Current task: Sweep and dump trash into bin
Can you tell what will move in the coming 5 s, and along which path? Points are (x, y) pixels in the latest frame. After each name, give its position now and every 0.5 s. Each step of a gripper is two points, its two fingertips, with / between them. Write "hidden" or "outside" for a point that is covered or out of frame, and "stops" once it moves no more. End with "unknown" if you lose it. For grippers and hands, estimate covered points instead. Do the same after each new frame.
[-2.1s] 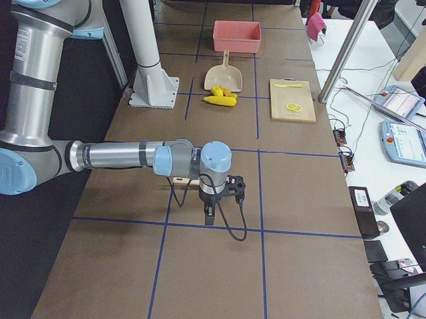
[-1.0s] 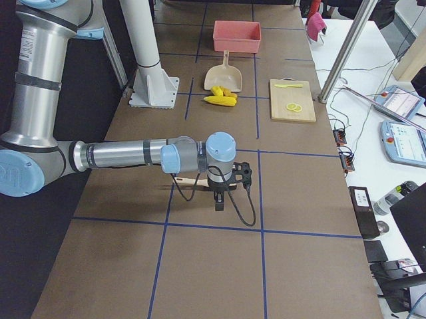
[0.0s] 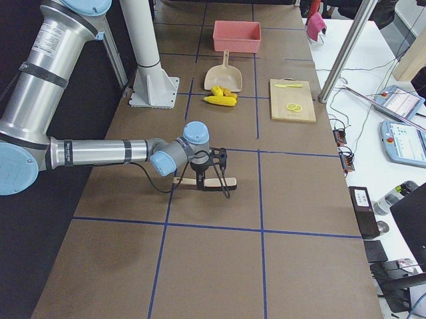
beige hand brush with black bristles: (207, 183) (207, 183) (207, 183) (209, 182) (213, 178) (216, 176) (217, 174) stops
robot's left gripper: outside/(238, 2) outside/(238, 1) outside/(238, 1) outside/(238, 1) outside/(242, 2) (254, 12)/(244, 15) (245, 33)/(232, 33) (232, 51)/(219, 49) (232, 55)/(218, 54) (232, 59)/(218, 57) (229, 63)/(216, 62)
robot's right gripper: (201, 170)/(201, 188) (197, 176)/(196, 194) (194, 180)/(194, 192) (193, 183)/(193, 188) (199, 178)/(199, 183) (204, 174)/(204, 178) (206, 171)/(206, 176) stops

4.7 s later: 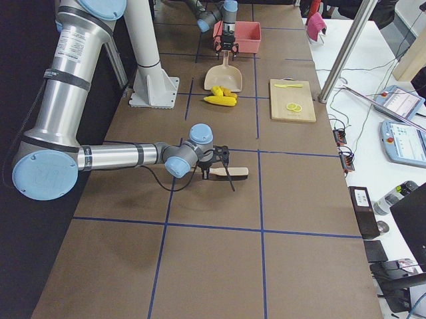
beige hand brush with black bristles: (220, 173) (219, 173) (219, 173) (219, 173) (219, 173) (219, 172) (220, 169) (219, 159) (219, 149) (217, 136) (216, 121)
yellow corn cob: (220, 101) (220, 101) (220, 101) (220, 101) (219, 111) stops
yellow oval toy food: (217, 92) (217, 92) (217, 92) (218, 92) (223, 96) stops
robot's left gripper: (231, 61)/(218, 59) (228, 66)/(215, 64) (229, 69)/(217, 68) (228, 70)/(222, 70) (228, 69)/(224, 69) (230, 67)/(225, 67) (228, 65)/(224, 65) (226, 64)/(221, 64) stops
robot's right gripper: (206, 172)/(207, 176) (206, 172)/(206, 177) (206, 172)/(206, 177) (206, 172)/(206, 177) (206, 172)/(206, 177) (206, 172)/(206, 176) (206, 168)/(206, 173) (205, 159)/(205, 163) (205, 144)/(204, 148) (204, 131)/(203, 135) (204, 117)/(203, 120)

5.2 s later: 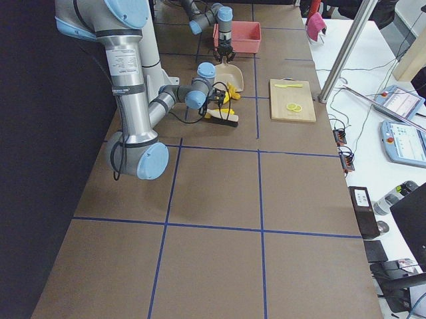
beige hand brush with black bristles: (216, 116) (216, 109) (218, 103) (220, 97) (222, 91) (224, 86) (224, 84) (223, 81) (222, 77) stops
yellow corn cob: (219, 114) (219, 106) (219, 100) (218, 95) (218, 91) (217, 87) stops
yellow oval toy food: (224, 97) (224, 97) (223, 93) (221, 87) (221, 83) (221, 78) (220, 76) (219, 74) (218, 74) (215, 76) (214, 78)
orange-brown ginger root: (233, 92) (234, 93) (234, 91) (235, 90) (235, 86) (234, 81) (234, 79) stops
robot's right gripper: (203, 113)/(202, 116) (203, 105)/(202, 108) (204, 99)/(203, 103) (207, 94)/(206, 97) (209, 89)/(208, 92) (211, 82)/(210, 85) (210, 79)/(209, 82) (209, 77)/(208, 80) (209, 74)/(208, 78) (207, 71)/(206, 74) (212, 72)/(211, 76)

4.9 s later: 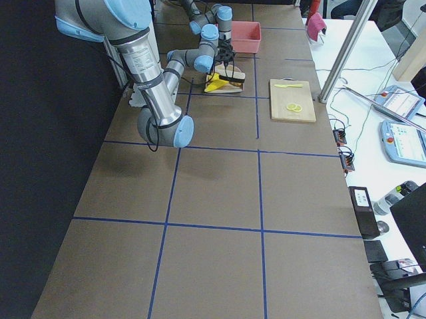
beige hand brush with black bristles: (224, 74) (226, 84) (227, 92) (227, 100) (228, 105) stops
beige dustpan: (224, 76) (225, 76) (230, 71) (235, 64) (241, 53) (246, 37) (250, 24) (254, 12) (252, 10) (250, 8) (247, 6)
yellow corn cob: (216, 85) (218, 86) (223, 78) (229, 70) (235, 58) (241, 42) (245, 30) (249, 19) (246, 16) (244, 19) (241, 33)
yellow oval toy food: (214, 78) (215, 78) (219, 72) (224, 65) (229, 54) (235, 37) (240, 26) (244, 14) (243, 10) (240, 11) (235, 19)
orange-brown ginger root: (231, 77) (232, 78) (238, 73) (244, 67) (251, 56) (256, 39) (259, 26) (263, 14) (261, 11) (258, 14) (254, 25)
robot's left gripper: (225, 68)/(220, 68) (225, 68)/(220, 69) (225, 68)/(220, 68) (228, 62)/(223, 63) (235, 50)/(231, 51) (238, 34)/(234, 34) (245, 20)/(241, 21) (249, 9)/(244, 10) (249, 2)/(245, 3) outside outside
robot's right gripper: (210, 70)/(209, 73) (214, 83)/(213, 86) (214, 98)/(214, 101) (213, 105)/(212, 109) stops

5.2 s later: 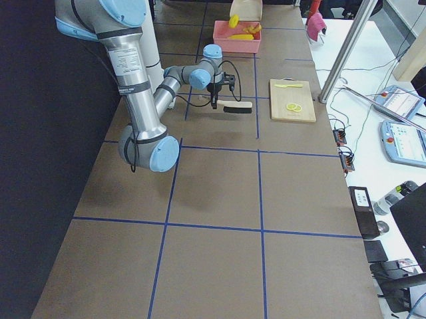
beige dustpan: (246, 6) (247, 7) (247, 8) (243, 18) (239, 31) (234, 45) (230, 57) (225, 68) (221, 78) stops
yellow oval toy food: (234, 21) (235, 27) (235, 33) stops
orange-brown ginger root: (252, 29) (249, 34) (245, 38) stops
robot's left gripper: outside outside outside outside (247, 10)/(242, 11) (236, 34)/(231, 33) (227, 54)/(222, 54) (224, 66)/(219, 66) (222, 69)/(218, 69) (223, 70)/(218, 69) (227, 68)/(216, 67)

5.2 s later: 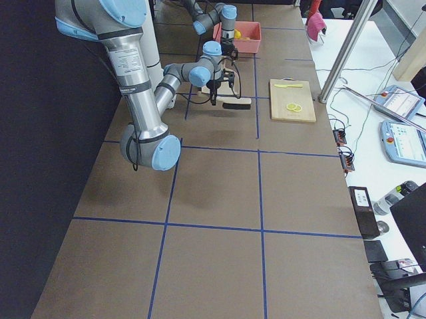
beige hand brush with black bristles: (227, 102) (228, 103) (231, 109) (235, 118) (239, 128) (241, 150) (227, 175) (223, 182) (221, 186) (218, 190) (214, 194)
robot's left gripper: (231, 65)/(218, 64) (244, 51)/(231, 52) (253, 31)/(241, 35) (251, 8)/(244, 15) outside/(239, 3) outside stops
robot's right gripper: (214, 101)/(214, 105) (215, 101)/(214, 104) (218, 105)/(218, 109) (222, 115)/(222, 119) (225, 129)/(225, 132) (224, 152)/(225, 157) (210, 178)/(211, 182) (208, 181)/(208, 186) (204, 185)/(204, 190) (201, 190)/(200, 195) (200, 190)/(199, 196)

